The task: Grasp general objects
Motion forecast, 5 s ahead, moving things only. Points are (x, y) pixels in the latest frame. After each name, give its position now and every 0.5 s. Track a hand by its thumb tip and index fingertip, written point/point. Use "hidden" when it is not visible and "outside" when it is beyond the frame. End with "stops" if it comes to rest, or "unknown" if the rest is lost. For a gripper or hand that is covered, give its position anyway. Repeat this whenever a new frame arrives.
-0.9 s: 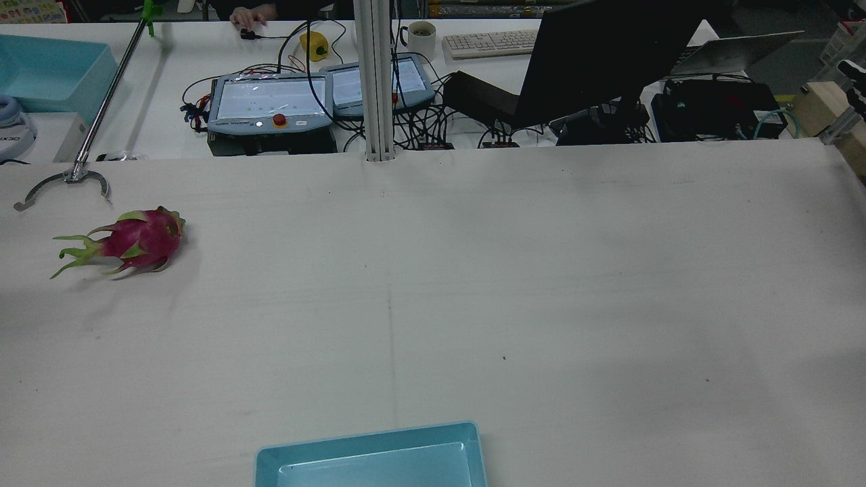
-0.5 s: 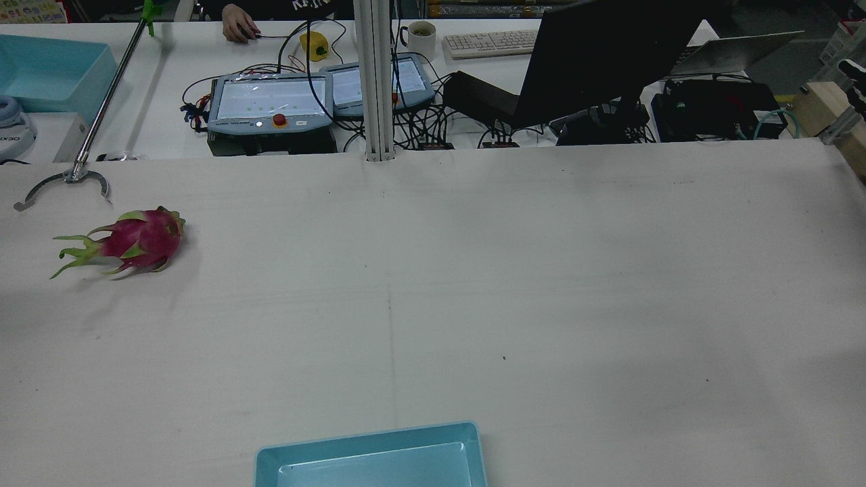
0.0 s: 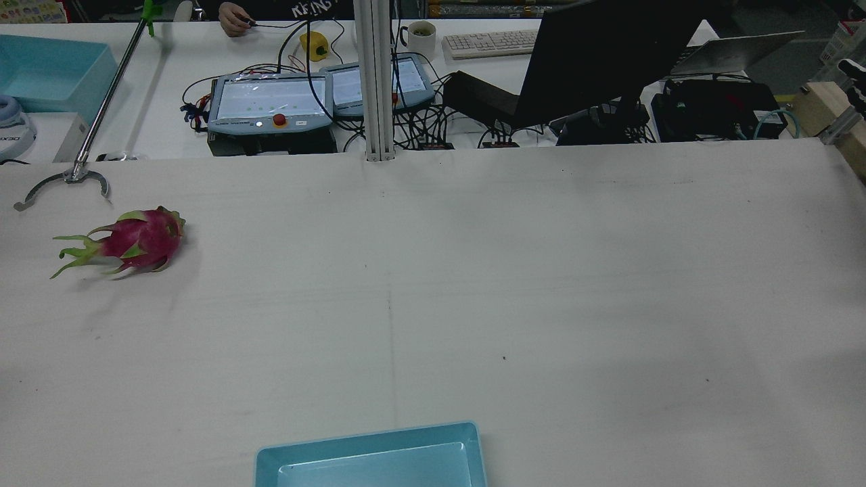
five-fingered robot hand: outside outside outside (89, 248)/(118, 124) (114, 263)/(161, 155) (125, 280)/(181, 178) (137, 289)/(195, 190) (152, 296)/(210, 200) (145, 294)/(204, 197) (137, 291)/(197, 194) (130, 284)/(190, 188)
human hand on the left: (253, 22)/(248, 27) (221, 16)/(210, 18) (247, 26)/(244, 31) (248, 20)/(247, 29) (242, 10)/(243, 21) (243, 11)/(244, 22) (242, 16)/(244, 25) (241, 20)/(242, 27) (241, 15)/(240, 23) stops
human hand on the right: outside outside outside outside (252, 11)/(257, 18) (253, 15)/(259, 22) (263, 15)/(269, 24) (277, 14)/(281, 24) (269, 17)/(274, 26) (260, 20)/(267, 27) (257, 22)/(265, 27)

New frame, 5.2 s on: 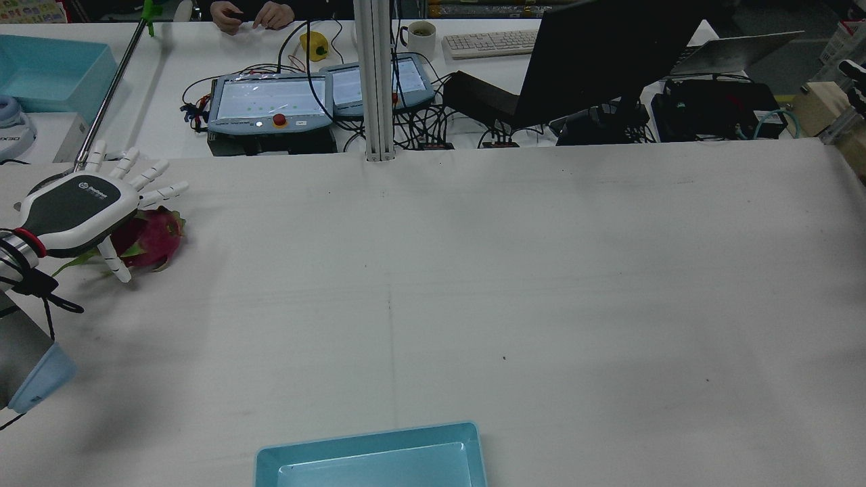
pink dragon fruit: (137, 241) (137, 241) (128, 245) (126, 244) (126, 242) (176, 241) (239, 252) (321, 324) (393, 394) (424, 451) (422, 475)
five-fingered robot hand: (127, 280)/(187, 185) (129, 281)/(186, 186) (131, 282)/(163, 210) (132, 280)/(159, 216) (133, 277)/(162, 216) (179, 273)/(215, 214) (235, 284)/(280, 225) (305, 359)/(373, 300) (371, 431)/(452, 371) (393, 475)/(485, 435) (388, 486)/(484, 470)

